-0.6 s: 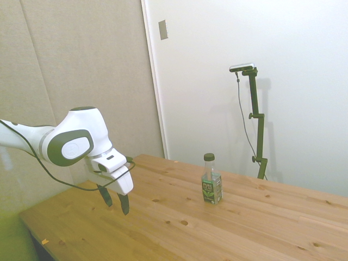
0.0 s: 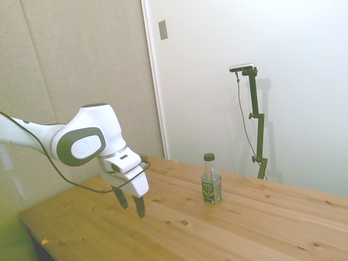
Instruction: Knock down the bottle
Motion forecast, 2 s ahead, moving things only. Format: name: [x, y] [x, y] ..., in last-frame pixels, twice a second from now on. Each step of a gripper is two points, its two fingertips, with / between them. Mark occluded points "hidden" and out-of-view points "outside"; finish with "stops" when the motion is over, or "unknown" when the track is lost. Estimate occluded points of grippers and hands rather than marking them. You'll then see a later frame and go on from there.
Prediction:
gripper: [140, 216]/[125, 208] [179, 200]/[164, 192] [198, 187]/[183, 180] [205, 175]/[196, 172] [211, 171]/[209, 171]

